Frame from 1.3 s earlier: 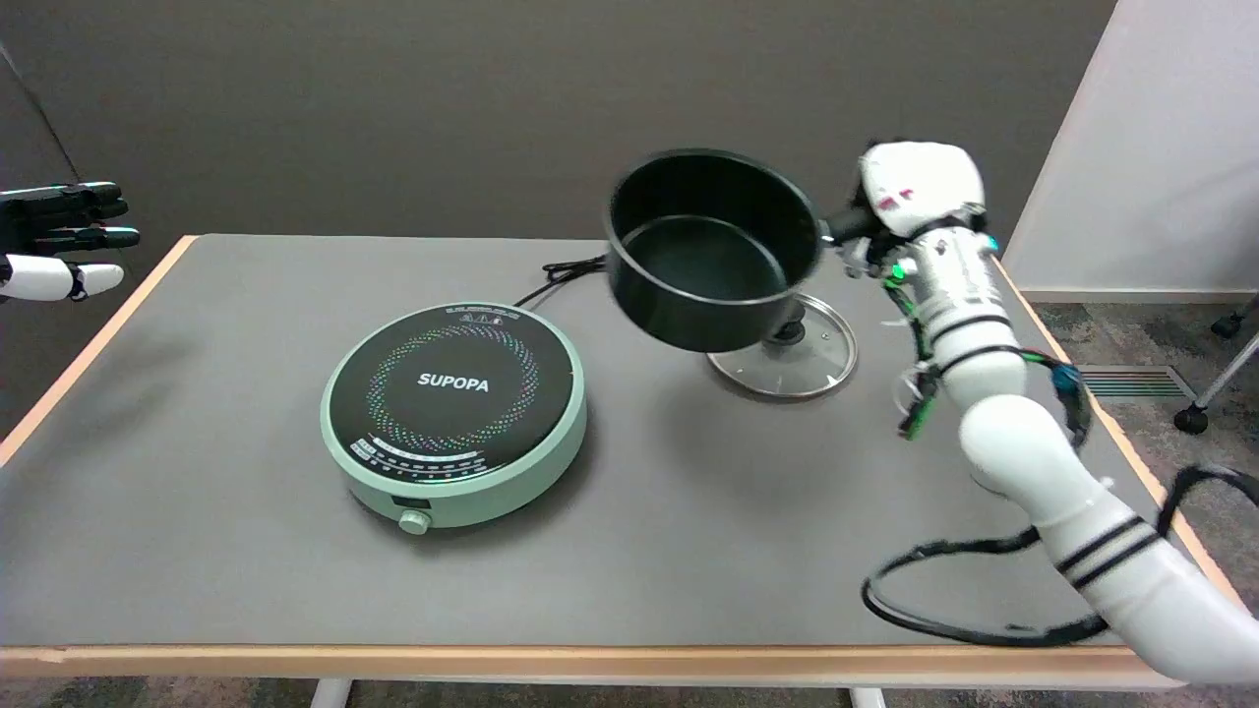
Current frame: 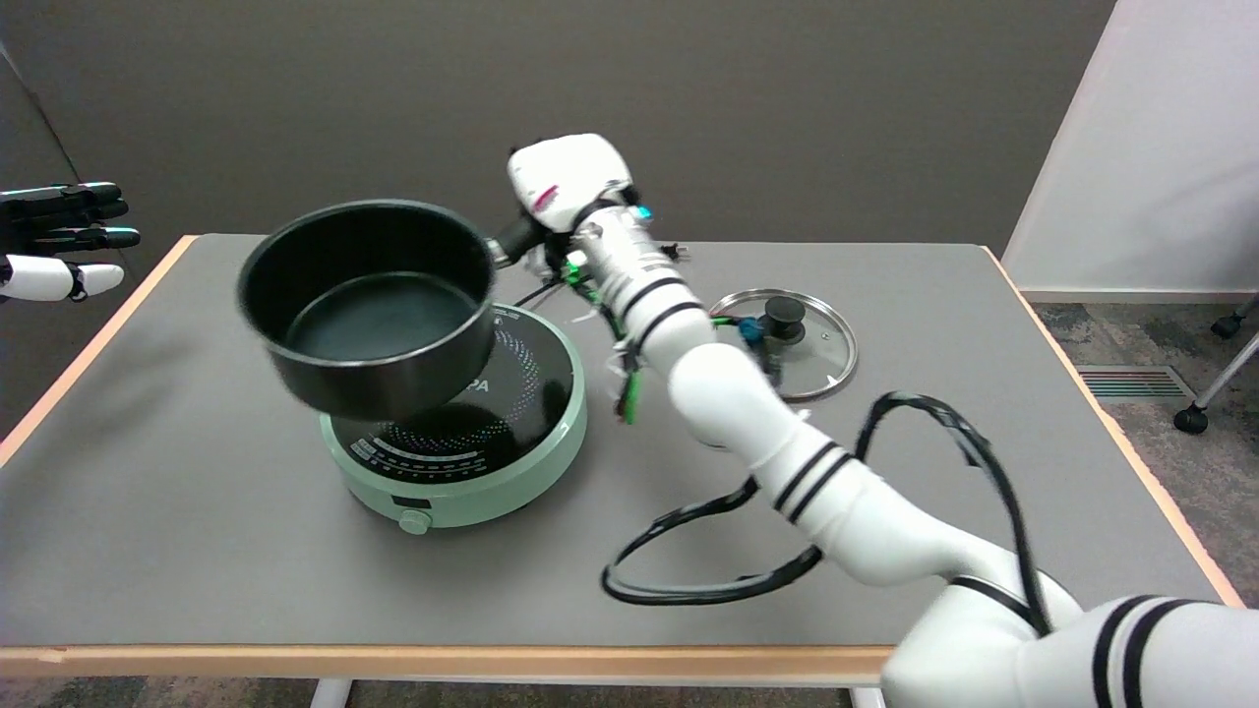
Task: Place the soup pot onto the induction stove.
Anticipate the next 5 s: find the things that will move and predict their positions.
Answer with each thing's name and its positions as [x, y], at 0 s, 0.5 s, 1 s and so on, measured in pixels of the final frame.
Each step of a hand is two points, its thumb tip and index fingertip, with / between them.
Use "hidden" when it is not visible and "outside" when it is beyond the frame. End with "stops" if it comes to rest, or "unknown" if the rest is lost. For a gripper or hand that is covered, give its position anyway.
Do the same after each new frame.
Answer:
black soup pot with handle: [374, 307] [349, 325] [325, 344] [370, 334] [397, 326] [415, 336] [427, 350] stops
right robot hand: [539, 267]/[533, 232] [512, 281]/[504, 249] [486, 295]/[474, 265] [529, 293]/[515, 262] [555, 293]/[545, 265] [567, 301]/[559, 275] [576, 315]/[570, 287] [573, 320]/[570, 286] [570, 324]/[569, 285] [600, 361]/[588, 258] [658, 382]/[625, 195]

